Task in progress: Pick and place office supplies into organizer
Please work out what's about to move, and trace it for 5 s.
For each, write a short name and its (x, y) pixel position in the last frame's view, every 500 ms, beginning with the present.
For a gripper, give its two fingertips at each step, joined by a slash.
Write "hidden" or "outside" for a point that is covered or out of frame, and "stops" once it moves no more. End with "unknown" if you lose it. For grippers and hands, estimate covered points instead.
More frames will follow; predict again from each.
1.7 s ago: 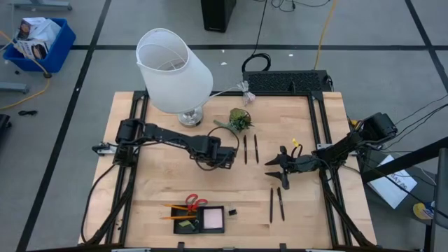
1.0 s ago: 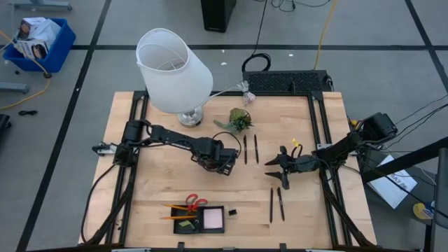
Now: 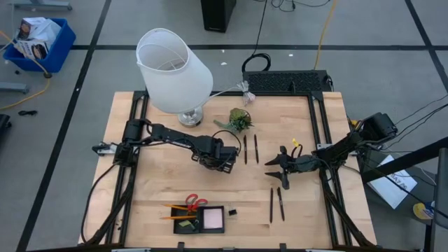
small binder clip: hidden (193, 159) (193, 159) hidden hidden (176, 185) (150, 202) hidden hidden hidden hidden
robot's left gripper: (212, 162)/(220, 165) (211, 164)/(219, 167) (211, 166)/(218, 168) (211, 164)/(218, 167) (212, 168)/(217, 171) (207, 180)/(212, 183) (189, 198)/(192, 204) (176, 220)/(178, 228) (179, 234)/(181, 242) (179, 233)/(182, 241) (181, 231)/(186, 236)

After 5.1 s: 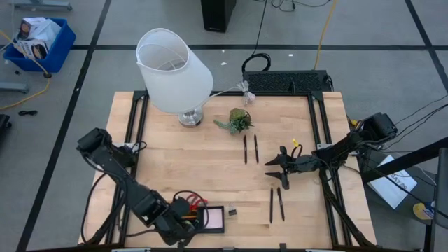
robot's left gripper: (181, 230)/(187, 235) (180, 231)/(188, 235) (183, 232)/(191, 235) (206, 211)/(211, 215) (229, 170)/(234, 175) (241, 151)/(246, 155) (243, 157)/(249, 160) (244, 159)/(249, 163) (238, 158)/(242, 163) (246, 143)/(251, 145) (249, 142)/(255, 143)

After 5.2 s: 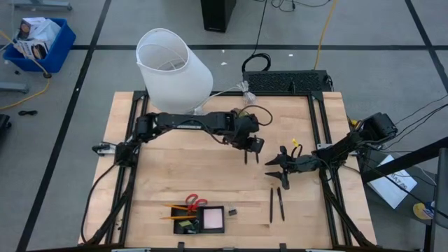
robot's left gripper: (249, 148)/(255, 150) (250, 144)/(254, 148) (241, 142)/(243, 147) (219, 134)/(219, 139) (199, 149)/(197, 153) (179, 154)/(175, 157) (173, 152)/(168, 158) (172, 157)/(168, 164) (169, 162)/(165, 169) stops
robot's right gripper: (266, 173)/(265, 165) (266, 173)/(265, 165) (265, 164)/(265, 155) (262, 161)/(260, 161) (256, 159)/(254, 162) (256, 180)/(259, 180) (284, 185)/(292, 184) (288, 195)/(297, 196) (276, 196)/(284, 197) (276, 192)/(282, 193) (278, 193)/(282, 193)

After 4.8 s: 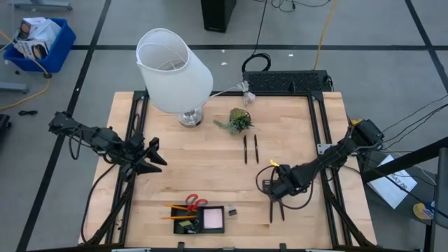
black pen: (281, 204) (281, 204) (281, 204) (276, 202) (271, 200) (265, 198) (240, 188) (230, 184) (220, 181) (194, 200) (185, 206)
robot's left gripper: (167, 165)/(162, 171) (167, 165)/(162, 170) (167, 165)/(162, 171) (168, 166)/(163, 171) (168, 166)/(163, 171) (168, 166)/(163, 171) (168, 166)/(163, 171) (169, 164)/(165, 169) (161, 158)/(155, 164) (155, 161)/(148, 168) (147, 167)/(139, 173)
robot's right gripper: (276, 190)/(280, 190) (280, 193)/(283, 192) (280, 191)/(282, 191) (273, 185)/(275, 185) (266, 187)/(267, 186) (262, 188)/(263, 187) (236, 176)/(236, 176) (223, 168)/(223, 167) (222, 173)/(222, 171) (193, 198)/(193, 196) (183, 206)/(183, 204)

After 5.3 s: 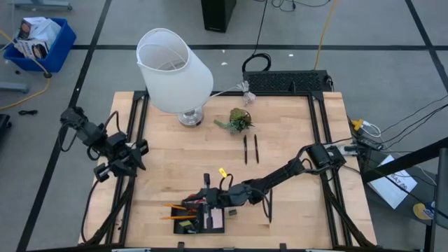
robot's right gripper: (182, 204)/(182, 201) (182, 206)/(182, 202) (185, 191)/(184, 187) (193, 192)/(192, 189) (244, 182)/(248, 180) (276, 196)/(283, 195) (271, 192)/(277, 192) (271, 190)/(277, 190) (270, 192)/(275, 192) (271, 195)/(272, 195) (262, 190)/(263, 190)

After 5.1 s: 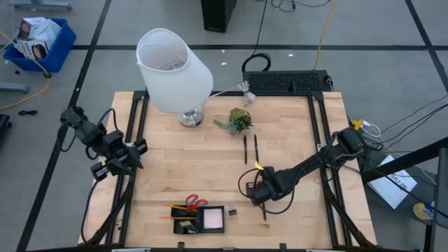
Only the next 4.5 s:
black pen: (263, 204) (246, 191) (231, 184) (216, 176) (200, 169) (192, 185) (184, 201) (183, 207) stops
robot's right gripper: (260, 189)/(261, 189) (244, 178)/(245, 178) (229, 154)/(230, 154) (213, 143)/(213, 143) (201, 158)/(201, 157) (177, 195)/(177, 193) (179, 207)/(179, 205) (182, 206)/(182, 205) (183, 207)/(183, 201) (182, 196)/(183, 187)

